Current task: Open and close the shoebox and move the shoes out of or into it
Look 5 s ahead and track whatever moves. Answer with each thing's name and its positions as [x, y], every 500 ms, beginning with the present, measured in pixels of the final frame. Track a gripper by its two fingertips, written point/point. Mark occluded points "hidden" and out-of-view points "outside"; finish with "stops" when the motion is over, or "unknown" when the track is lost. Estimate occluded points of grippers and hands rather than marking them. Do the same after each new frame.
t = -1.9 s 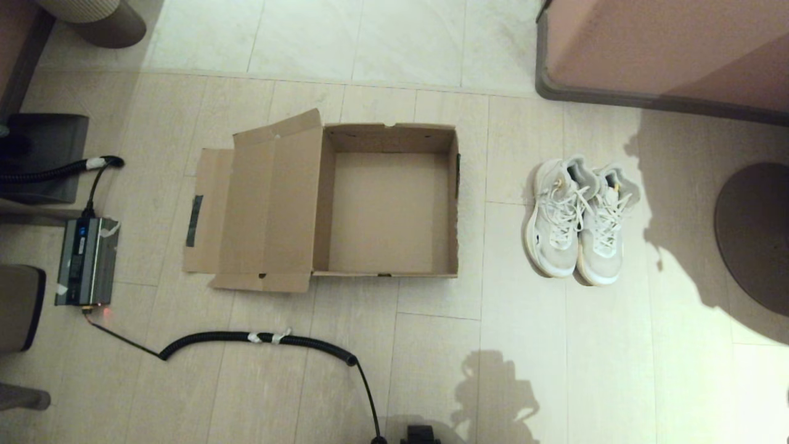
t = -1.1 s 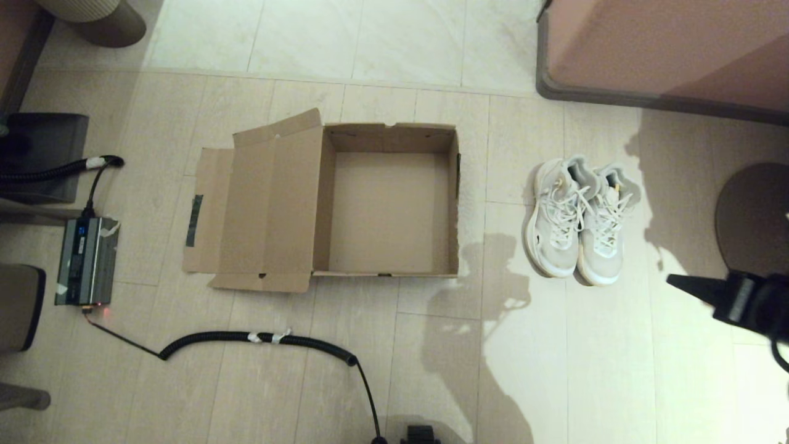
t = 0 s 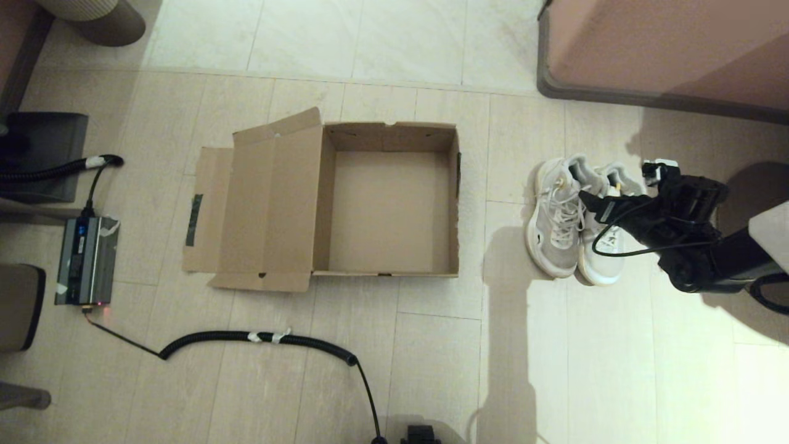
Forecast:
brown cardboard shoebox with hinged lid: [328, 202] [328, 202] [328, 202] [328, 202] [328, 202] [328, 202] [328, 202] [328, 202] [336, 203] [368, 207] [392, 210]
white sneaker with black logo: [557, 217] [557, 217] [557, 217] [559, 218] [567, 213] [587, 194] [596, 194] [604, 195] [611, 193] [613, 188] [597, 185]
white sneaker: [604, 226] [604, 226] [604, 226] [603, 227] [614, 224] [639, 204] [650, 206] [661, 208] [671, 208] [679, 200] [666, 195]
robot's left gripper: outside outside outside outside outside [132, 278]/[134, 278] [218, 226]/[219, 226] [247, 200]/[248, 199] [281, 203]/[283, 202] [320, 206]/[321, 205] [352, 207]/[353, 207]
robot's right gripper: [582, 191]/[624, 197] [576, 187]/[616, 193] [582, 185]/[605, 189] [591, 189]/[597, 190] [604, 181]/[611, 183] [631, 153]/[638, 155] [643, 150]/[651, 152] [651, 155]/[659, 157] [660, 154]/[668, 157] [670, 146]/[678, 148] [643, 124]/[651, 126]

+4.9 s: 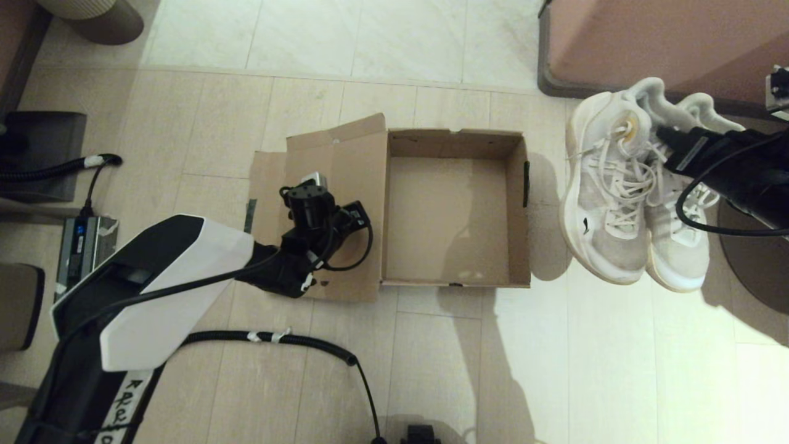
white sneaker with black logo: [615, 184] [548, 188] [489, 189] [450, 196] [433, 210] [439, 211] [435, 213] stops
white sneaker: [684, 195] [617, 196] [549, 200] [504, 208] [483, 218] stops
robot's left gripper: [348, 207]/[349, 207] [334, 199]/[335, 199] [262, 164]/[263, 163] [208, 160]/[209, 159] [146, 175]/[148, 174] [127, 186]/[129, 185] [111, 216]/[113, 215] [116, 232]/[118, 231] [153, 244]/[156, 242] [194, 241]/[214, 233] [232, 243]/[258, 237]
robot's right gripper: [662, 129]/[670, 132] [589, 134]/[597, 136] [528, 140]/[535, 143] [485, 150]/[493, 153] [463, 168]/[470, 170] [462, 173]/[474, 175] [456, 161]/[490, 169] [498, 148]/[507, 150] [557, 159]/[559, 160] [616, 188]/[618, 189] [621, 211]/[623, 212]

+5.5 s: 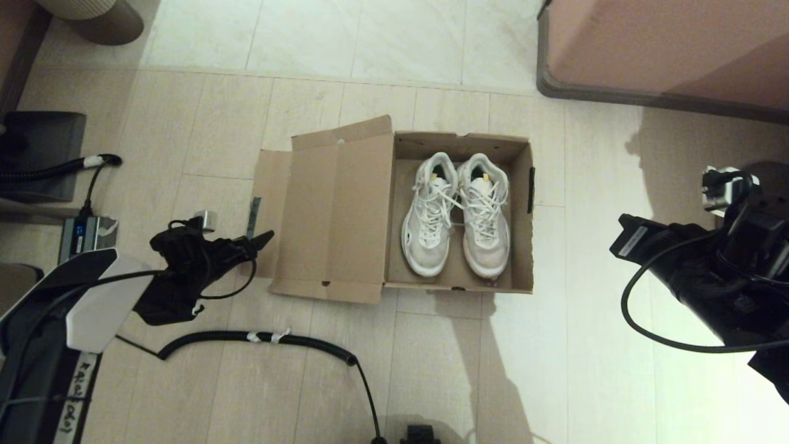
robot's left gripper: [234, 243]/[263, 238] [236, 239]/[264, 230] [220, 221]/[247, 207] [216, 222]/[242, 210] [231, 234]/[255, 224] [241, 234]/[261, 221] [241, 228]/[256, 209] [231, 207]/[234, 178] [228, 215]/[238, 194] [241, 230]/[256, 219] [235, 231]/[252, 221]
robot's right gripper: [623, 217]/[625, 218] [618, 222]/[620, 223] [602, 240]/[604, 240] [600, 254]/[602, 254] [612, 250]/[614, 251] [607, 258]/[609, 258] [590, 269]/[592, 269] [571, 267]/[573, 267] [552, 260]/[554, 260] stops

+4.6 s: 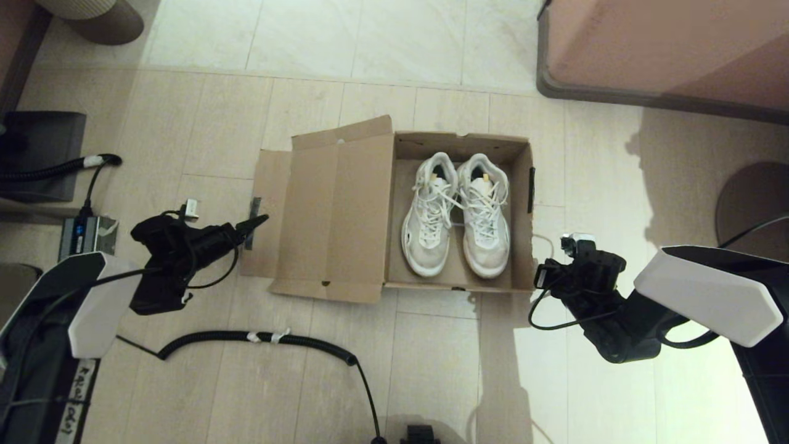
brown cardboard shoebox with hinged lid: [396, 211] [396, 211] [396, 211] [396, 211] [393, 209] [387, 206] [376, 196] [368, 187] [356, 177] [351, 172] [362, 173]
white sneaker with black logo: [430, 215] [430, 215] [430, 215] [430, 215] [429, 215] [426, 213] [423, 210] [424, 209] [420, 208] [411, 208] [399, 211]
white sneaker: [485, 216] [485, 216] [485, 216] [485, 216] [485, 216] [481, 216] [479, 217] [478, 218] [475, 217] [465, 217] [453, 219]
robot's left gripper: [240, 231]/[256, 222] [235, 231]/[252, 221] [237, 237]/[255, 228] [242, 236]/[251, 231] [241, 227]/[242, 227] [244, 220]/[245, 219] [243, 187]/[243, 186] [235, 158]/[235, 157] [242, 141]/[243, 140] [220, 127]/[221, 126] [257, 124]/[258, 123]
robot's right gripper: [550, 260]/[551, 260] [549, 261]/[550, 261] [549, 262]/[551, 262] [549, 261]/[551, 261] [543, 259]/[545, 259] [532, 252]/[533, 253] [519, 249]/[520, 249] [519, 251]/[520, 251] [517, 255]/[519, 256] [501, 249]/[503, 249] [492, 248]/[494, 248]

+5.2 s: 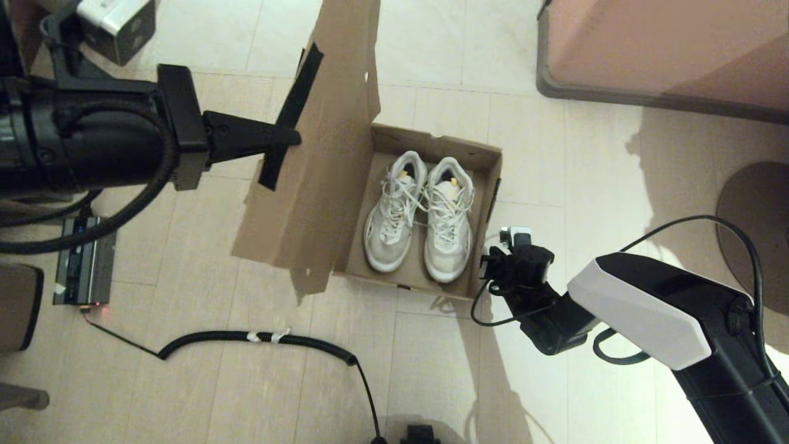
brown cardboard shoebox with hinged lid: [366, 174] [413, 190] [439, 202] [433, 208] [427, 213] [427, 213] [428, 216] [431, 220] stops
robot's left gripper: [279, 139]/[282, 136] [314, 174]/[340, 150] [356, 171]/[392, 137] [314, 190]/[352, 166] [294, 197]/[328, 181] [306, 198]/[336, 184] [345, 222]/[373, 205] [355, 235]/[386, 218] [338, 217]/[371, 198] [288, 200]/[326, 178] [121, 186]/[188, 171]
robot's right gripper: [492, 248]/[494, 248] [494, 248]/[496, 248] [555, 252]/[557, 252] [613, 234]/[615, 235] [565, 228]/[567, 229] [530, 226]/[531, 227] [518, 228]/[520, 229] [511, 228]/[513, 228] [542, 225]/[543, 225] [586, 248]/[588, 248] [691, 229]/[693, 229]

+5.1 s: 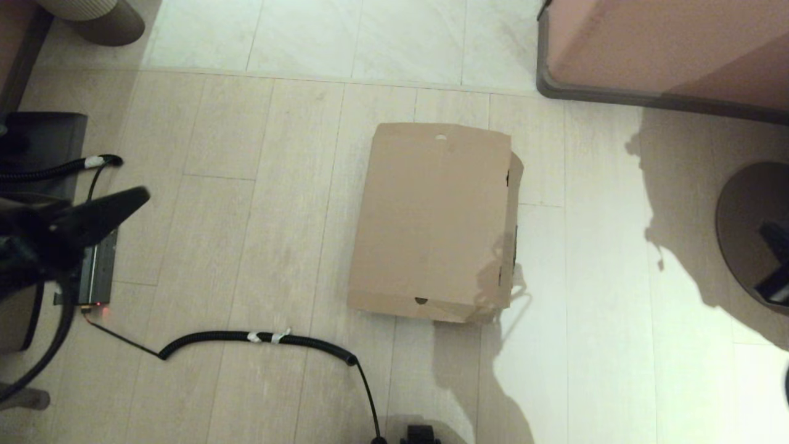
robot's left gripper: [55, 210]/[134, 196] outside outside outside outside stops
robot's right gripper: [762, 226]/[765, 227] outside outside outside [749, 309]/[751, 310] [586, 249]/[592, 260] [544, 249]/[547, 271] [531, 252]/[535, 275] [519, 242]/[523, 264] [516, 229]/[515, 253] [522, 211]/[514, 240]

